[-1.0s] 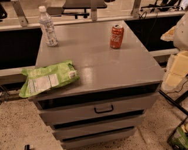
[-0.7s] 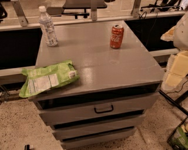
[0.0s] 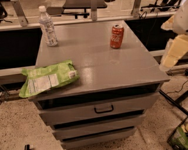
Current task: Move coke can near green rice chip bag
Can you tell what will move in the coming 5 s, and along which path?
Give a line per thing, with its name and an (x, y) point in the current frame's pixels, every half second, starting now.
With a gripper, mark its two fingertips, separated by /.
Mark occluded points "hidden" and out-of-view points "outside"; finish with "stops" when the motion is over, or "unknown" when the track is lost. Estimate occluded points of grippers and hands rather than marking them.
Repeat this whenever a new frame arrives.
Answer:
red coke can: (117, 37) (117, 37) (117, 37) (117, 37) (117, 37) (117, 36) (115, 35) (111, 34) (104, 31) (95, 44) (88, 54)
robot gripper with yellow fingers: (163, 69)/(162, 27) (151, 52)/(156, 17) (137, 37)/(150, 7) (127, 33)/(140, 12) (118, 33)/(129, 18) (115, 34)/(121, 25) (113, 34)/(116, 28) (109, 33)/(112, 27) (103, 31)/(106, 23) (94, 44)/(96, 35) (88, 54)/(88, 43)

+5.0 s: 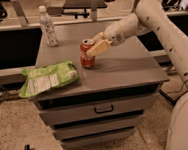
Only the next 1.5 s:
red coke can: (88, 54) (83, 55) (82, 56) (83, 59)
robot gripper with yellow fingers: (88, 54)/(88, 43) (83, 56)/(84, 44) (82, 57)/(83, 44) (86, 60)/(82, 42)

